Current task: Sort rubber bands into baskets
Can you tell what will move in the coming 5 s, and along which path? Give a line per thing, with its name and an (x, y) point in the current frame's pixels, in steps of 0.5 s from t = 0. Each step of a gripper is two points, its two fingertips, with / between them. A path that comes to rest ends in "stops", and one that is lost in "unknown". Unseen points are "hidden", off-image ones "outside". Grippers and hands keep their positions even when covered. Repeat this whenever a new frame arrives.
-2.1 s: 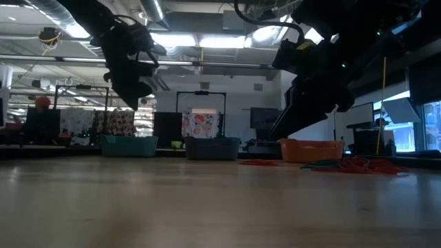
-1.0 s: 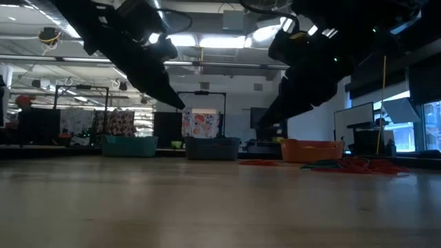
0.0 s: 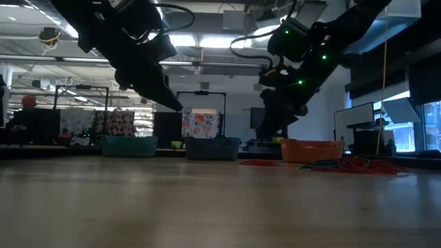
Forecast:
red rubber band: (260, 163) (260, 163) (260, 162) (257, 159) (242, 138) (231, 130) (225, 132) (220, 134) hidden hidden hidden
robot's right gripper: (259, 135)/(265, 134) (254, 152)/(260, 152) (253, 164)/(256, 164) (251, 146)/(251, 146) (234, 109)/(234, 109) (232, 80)/(232, 80) (223, 77)/(223, 77) (217, 118)/(218, 118) (240, 135)/(246, 132) (241, 152)/(247, 151) (239, 163)/(245, 163)

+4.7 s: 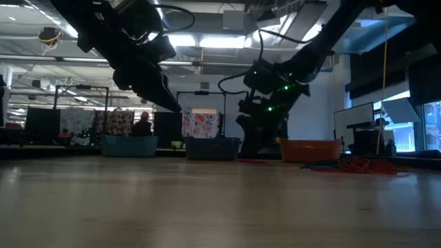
red rubber band: (251, 161) (251, 161) (248, 158) (244, 153) (238, 151) (233, 150) (227, 150) stops
orange basket: (310, 151) (304, 151) stops
robot's left gripper: (177, 109)/(175, 109) (177, 109)/(175, 109) (177, 109)/(175, 109) (182, 104)/(181, 104) (184, 96)/(182, 96) (183, 95)/(181, 95) (184, 94)/(183, 93) (181, 97)/(180, 97) (184, 93)/(183, 93) stops
robot's right gripper: (241, 155)/(247, 155) (240, 163)/(244, 162) (243, 160)/(243, 160) (241, 149)/(241, 149) (233, 119)/(234, 119) (222, 96)/(223, 96) (221, 111)/(225, 112) (251, 93)/(255, 94) (257, 106)/(262, 106) (226, 143)/(235, 142) (230, 160)/(234, 158)

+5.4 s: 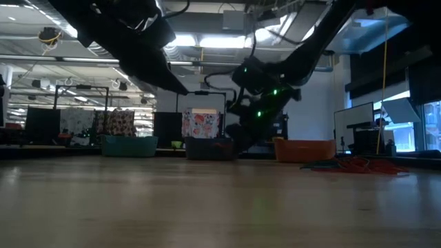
red rubber band: (380, 167) (380, 167) (380, 167) (380, 167) (380, 167) (380, 167) (380, 167) (374, 162) (324, 138) (261, 105) (225, 111)
robot's left gripper: (185, 92)/(183, 92) (182, 76)/(181, 75) (176, 75)/(175, 74) (174, 79)/(172, 78) (168, 95)/(166, 94) stops
robot's right gripper: (232, 154)/(233, 154) (222, 102)/(223, 102) (221, 116)/(224, 116) (255, 100)/(260, 100) (336, 140)/(333, 134) (373, 142)/(372, 139) (401, 172)/(402, 168) (385, 167)/(385, 167) (323, 113)/(323, 113) (262, 67)/(262, 67) (223, 74)/(223, 74)

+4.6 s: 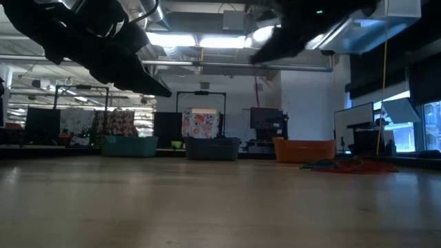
red rubber band: (260, 101) (216, 114) (209, 123) (211, 141) (212, 149) stops
teal rubber band: (322, 165) (322, 165) (322, 165) (322, 165) (322, 165) (322, 165) (310, 164) (278, 144) (236, 111) (195, 79) (201, 79)
robot's left gripper: (169, 94)/(166, 93) (169, 93)/(166, 92) (169, 93)/(166, 92) (167, 97)/(164, 96) (167, 97)/(164, 96) (167, 96)/(165, 95) (167, 96)/(165, 95) (170, 90)/(167, 89) (185, 95)/(182, 92) (208, 84)/(207, 80) (218, 75)/(218, 75)
robot's right gripper: (252, 63)/(252, 63) (222, 77)/(222, 77) (218, 93)/(219, 94) (233, 108)/(238, 108) (294, 118)/(292, 119) (304, 160)/(300, 157) (299, 172)/(299, 172) (239, 125)/(239, 125) (203, 66)/(203, 66) (196, 45)/(196, 46) (196, 46)/(196, 46)

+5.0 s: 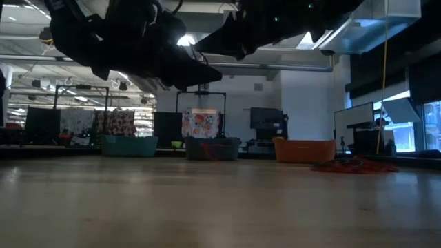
teal rubber band: (201, 79) (183, 88) (152, 133) (136, 160) (136, 160) (136, 160) (131, 158) (130, 135) hidden hidden hidden
robot's left gripper: (218, 75)/(218, 75) (203, 67)/(203, 67) (171, 74)/(171, 74) (154, 108)/(155, 108) (155, 150)/(155, 150) (149, 163)/(149, 164) (143, 156)/(143, 156) (147, 109)/(147, 109) (136, 96)/(136, 96) (143, 116)/(147, 118) (164, 112)/(164, 111)
robot's right gripper: (196, 46)/(196, 46) (212, 47)/(212, 55) (255, 86)/(250, 96) (247, 101)/(247, 104) (247, 100)/(246, 103) (247, 101)/(247, 104) (247, 101)/(247, 104) (247, 101)/(247, 104) (246, 100)/(246, 103) (246, 100)/(246, 103) (232, 102)/(239, 103)

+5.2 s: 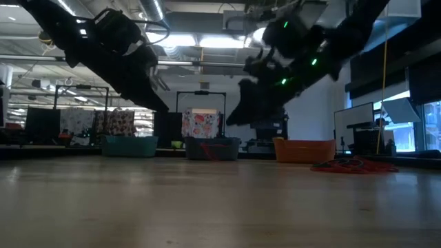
red rubber band: (212, 149) (212, 149) (214, 145) (215, 140) (218, 135) (219, 132) (217, 138) hidden hidden hidden hidden
robot's right gripper: (228, 123)/(237, 124) (215, 146)/(225, 146) (205, 162)/(217, 158) (216, 162)/(218, 161) (221, 117)/(221, 117) (221, 117)/(223, 117) (225, 116)/(233, 113) (289, 116)/(287, 111) (337, 141)/(331, 133) (362, 149)/(361, 143) (370, 167)/(371, 163)

